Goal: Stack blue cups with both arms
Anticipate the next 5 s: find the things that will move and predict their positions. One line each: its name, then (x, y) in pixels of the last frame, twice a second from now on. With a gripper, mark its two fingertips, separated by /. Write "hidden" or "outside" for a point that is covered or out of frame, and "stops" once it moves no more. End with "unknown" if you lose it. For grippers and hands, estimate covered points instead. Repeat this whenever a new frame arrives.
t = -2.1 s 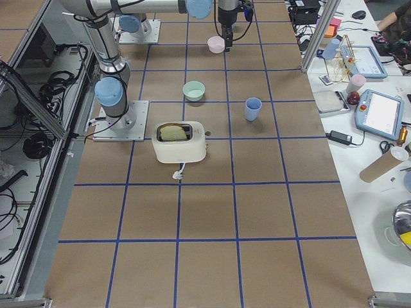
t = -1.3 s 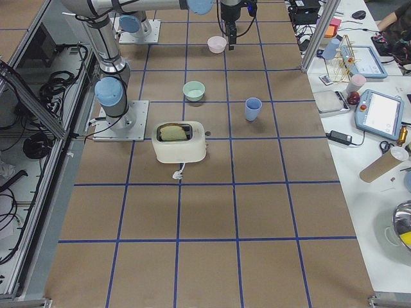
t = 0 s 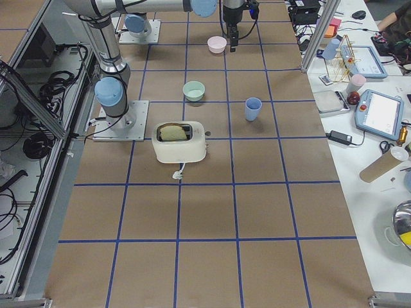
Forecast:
blue cup: hidden hidden hidden hidden (244, 44) (236, 50) (229, 57) (221, 63) stops
left gripper: (232, 51)/(231, 44) (228, 47)/(226, 39) (228, 43)/(226, 35) (229, 39)/(226, 31) (229, 35)/(227, 28) (231, 38)/(228, 30) (232, 40)/(229, 33) (234, 43)/(231, 36) (245, 68)/(242, 60) (256, 93)/(254, 84) (261, 108)/(259, 98)

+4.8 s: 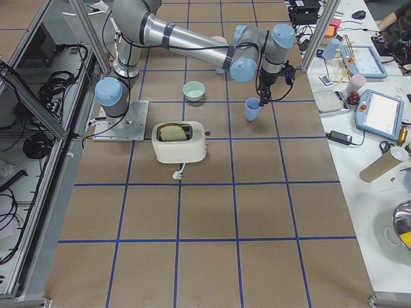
blue cup: (253, 109) (253, 109) (252, 109) (252, 106) (253, 93) (250, 76) (232, 44) (227, 41) (225, 44) (222, 46) (222, 49)
left gripper: (262, 106)/(260, 96) (259, 110)/(257, 100) (257, 113)/(255, 103) (254, 113)/(253, 104) (255, 97)/(254, 91) (251, 77)/(250, 73) (232, 44)/(232, 40) (227, 40)/(227, 37) (225, 43)/(225, 40) (222, 45)/(222, 42) (225, 48)/(225, 44)

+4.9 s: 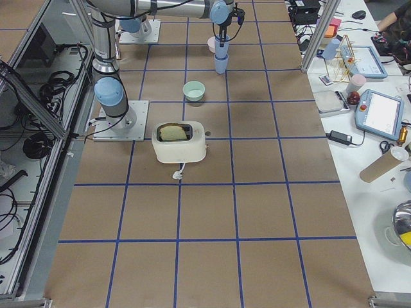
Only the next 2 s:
left gripper: (222, 47)/(222, 44) (238, 52)/(238, 45) (246, 52)/(245, 44) (248, 50)/(247, 42) (249, 48)/(247, 40)

